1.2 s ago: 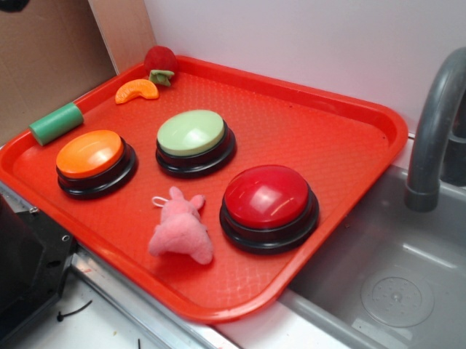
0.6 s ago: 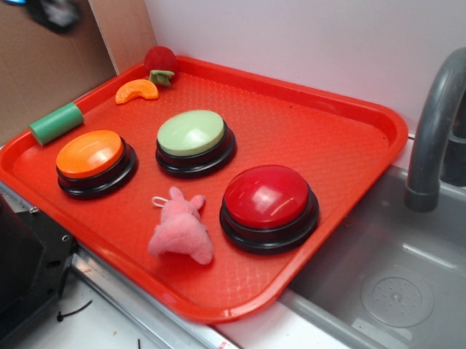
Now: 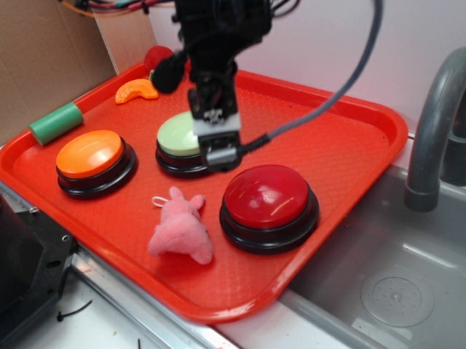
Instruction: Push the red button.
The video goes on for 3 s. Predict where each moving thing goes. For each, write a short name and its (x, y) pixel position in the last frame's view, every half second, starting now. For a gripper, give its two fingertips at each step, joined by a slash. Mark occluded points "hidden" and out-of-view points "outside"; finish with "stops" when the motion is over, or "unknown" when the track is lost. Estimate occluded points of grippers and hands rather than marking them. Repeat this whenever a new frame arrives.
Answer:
robot's right gripper: (231, 96)/(237, 150) (251, 159)/(251, 209) (259, 174)/(258, 222) (259, 172)/(259, 220) (242, 147)/(246, 195) (236, 130)/(237, 177) (230, 113)/(232, 160)

